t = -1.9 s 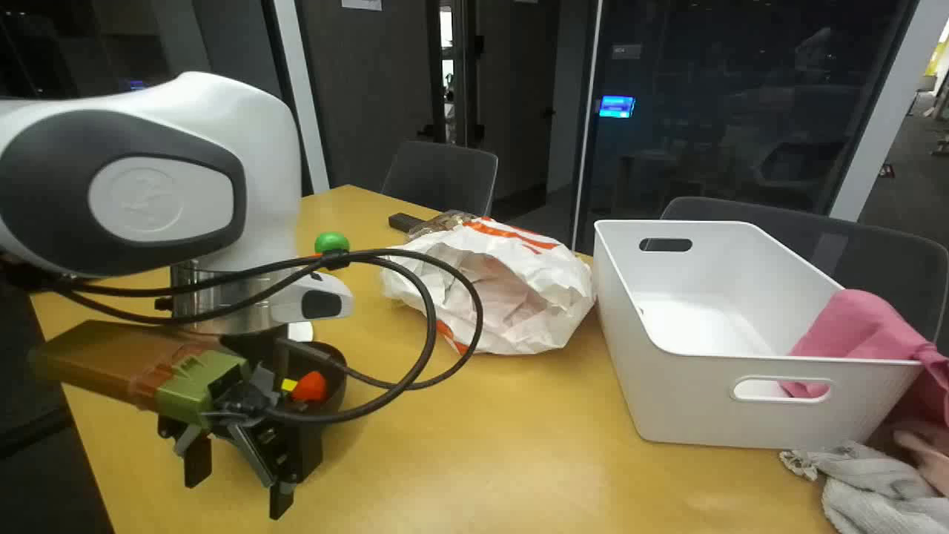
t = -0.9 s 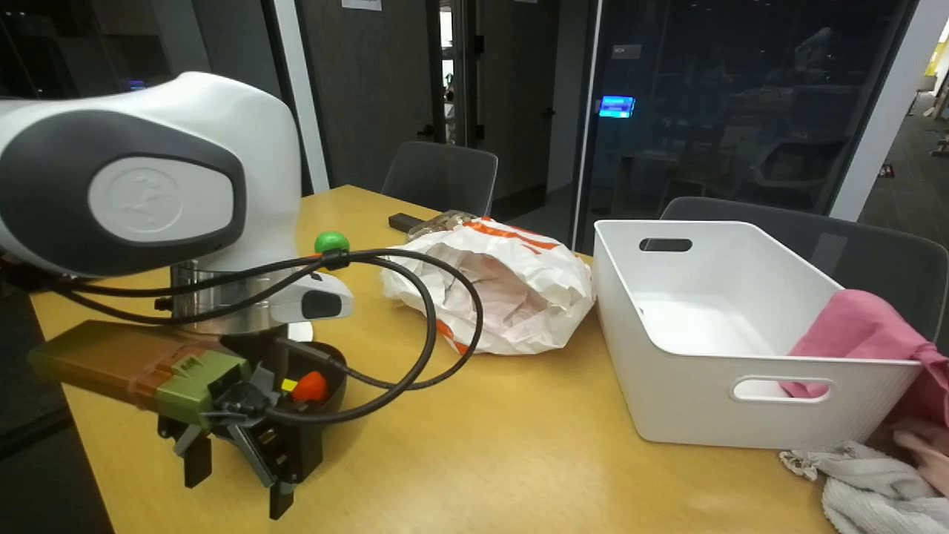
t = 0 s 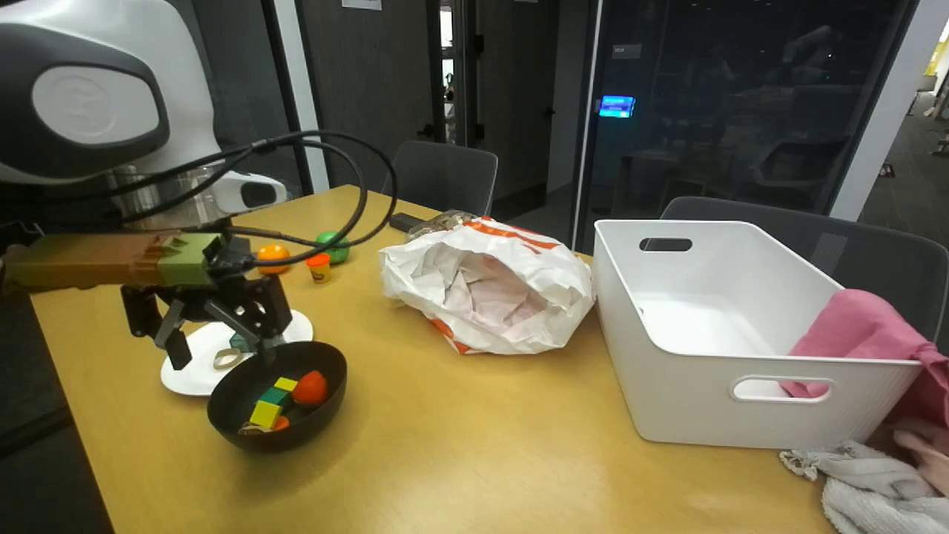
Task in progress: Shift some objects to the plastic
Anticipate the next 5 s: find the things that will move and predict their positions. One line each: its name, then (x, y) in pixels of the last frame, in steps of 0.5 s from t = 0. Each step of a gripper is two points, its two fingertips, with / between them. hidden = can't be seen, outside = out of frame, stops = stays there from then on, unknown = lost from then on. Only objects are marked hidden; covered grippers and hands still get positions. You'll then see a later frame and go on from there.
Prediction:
small yellow tub with orange lid: (319, 268) (319, 268) (319, 268) (319, 268) (319, 268) (319, 268) (319, 268) (319, 268) (319, 268) (327, 262) (327, 209)
gripper: (268, 366)/(189, 368) (262, 326)/(191, 338) (259, 300)/(200, 313) (251, 277)/(197, 289) (254, 276)/(201, 288) (291, 249)/(249, 263) (329, 231)/(292, 246) (344, 248)/(307, 258) (338, 262)/(302, 266) (341, 264)/(319, 265) (335, 203)/(313, 206)

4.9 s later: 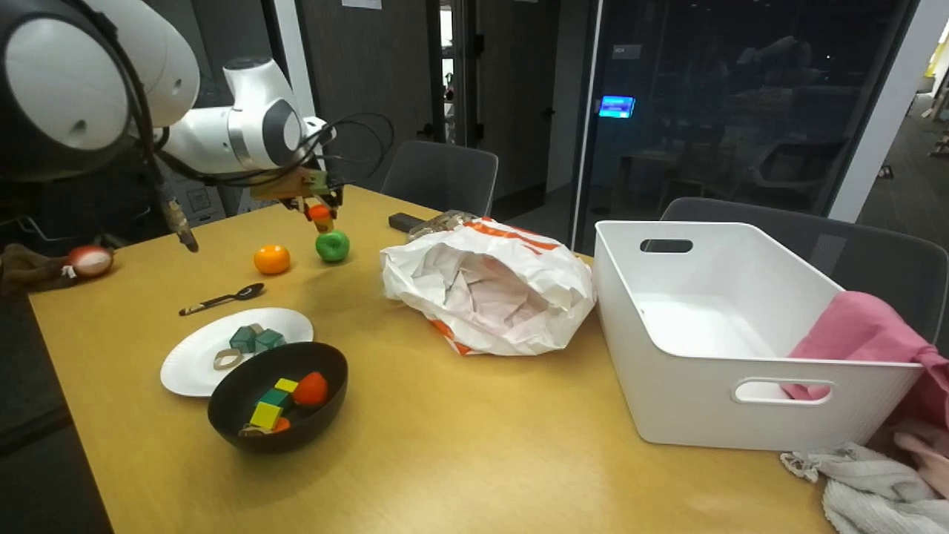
small yellow tub with orange lid: (322, 218) (359, 147) (418, 171) (452, 215) (468, 252) (475, 274) (480, 297) (508, 311) stops
gripper: (335, 216)/(313, 219) (371, 139)/(350, 144) (439, 155)/(420, 160) (462, 218)/(443, 219) (486, 253)/(467, 252) (489, 278)/(470, 274) (493, 283)/(472, 278) (487, 258)/(454, 251) (391, 229)/(354, 227) (335, 251)/(295, 256) (322, 249)/(284, 254)

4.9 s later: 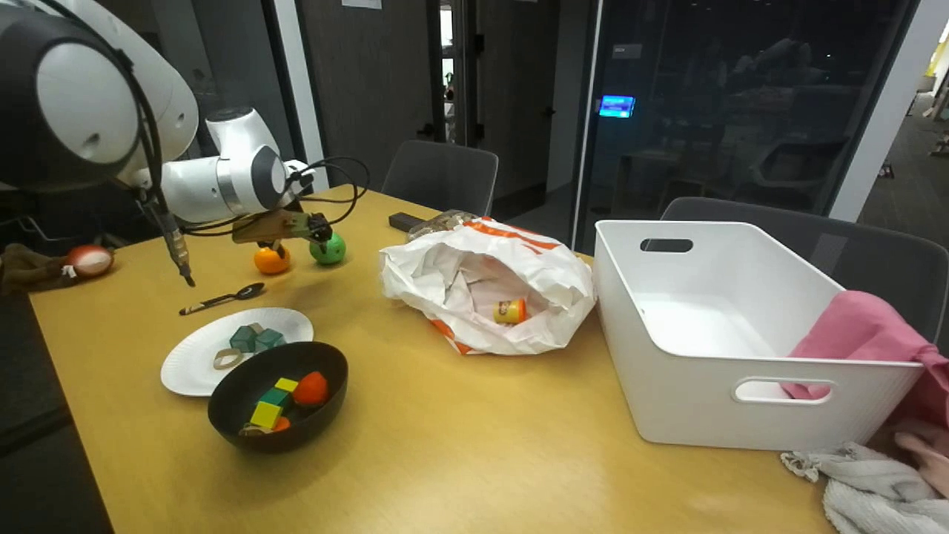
round green fruit: (328, 248) (328, 244) (325, 241) (321, 239) (317, 236) hidden hidden (391, 155) (449, 178) (469, 211) (475, 241)
gripper: (324, 251)/(285, 256) (327, 244)/(290, 252) (331, 242)/(295, 250) (328, 241)/(293, 250) (331, 235)/(297, 244) (328, 234)/(301, 242) (344, 210)/(318, 219) (401, 152)/(374, 162) (470, 171)/(442, 180) (472, 219)/(445, 224) (484, 246)/(457, 249)

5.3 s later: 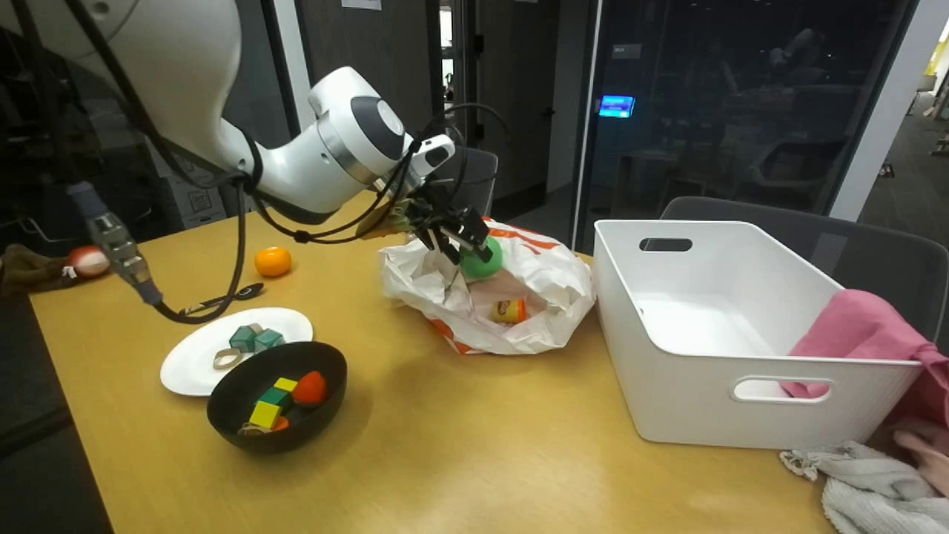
round green fruit: (480, 257) (486, 264) (471, 273) (454, 283) (446, 288) stops
orange fruit: (273, 261) (273, 261) (273, 261) (273, 261) (273, 261) (273, 261) (273, 261) (271, 262) (266, 263) (264, 263) (298, 252)
gripper: (489, 260)/(461, 264) (496, 269)/(467, 270) (501, 268)/(467, 266) (483, 249)/(448, 249) (382, 228)/(345, 228) (306, 250)/(263, 250) (274, 254)/(229, 257) (281, 256)/(239, 266) (283, 257)/(244, 270) (276, 258)/(244, 269) (292, 241)/(262, 252)

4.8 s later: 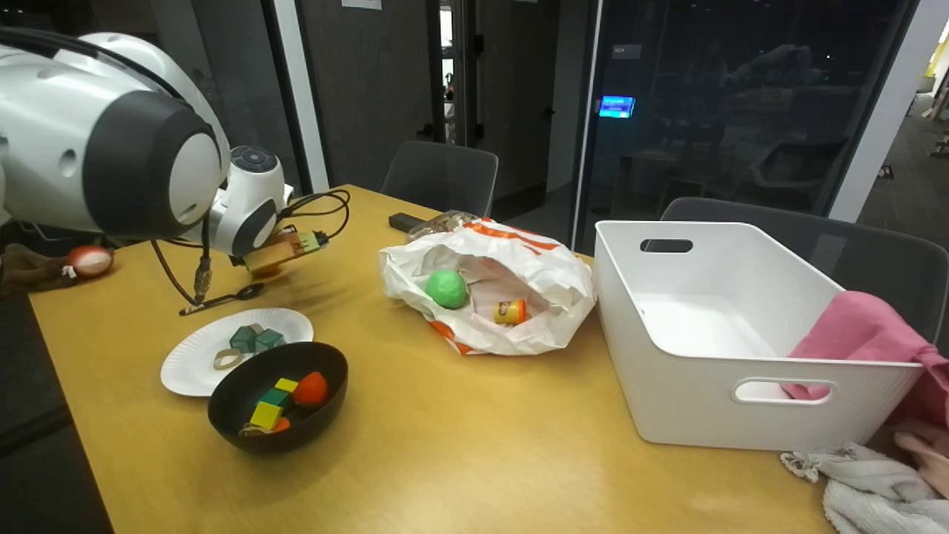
orange fruit: (265, 261) (346, 237) (427, 213) (502, 193) (485, 214) (468, 236) (476, 258) (487, 260) (495, 265) (479, 283) (492, 285)
gripper: (279, 256)/(249, 266) (330, 199)/(301, 209) (420, 159)/(389, 168) (523, 196)/(489, 204) (503, 222)/(471, 232) (470, 235)/(441, 248) (487, 255)/(456, 266) (498, 260)/(468, 270) (506, 270)/(476, 277) (510, 262)/(473, 269) (498, 248)/(462, 255)

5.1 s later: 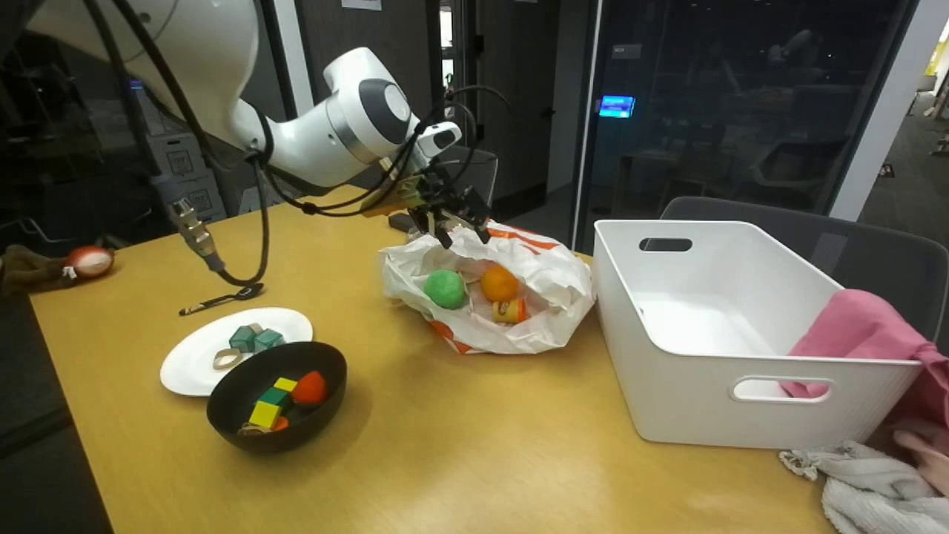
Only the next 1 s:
gripper: (487, 242)/(452, 248) (444, 229)/(409, 235) (419, 226)/(384, 231)

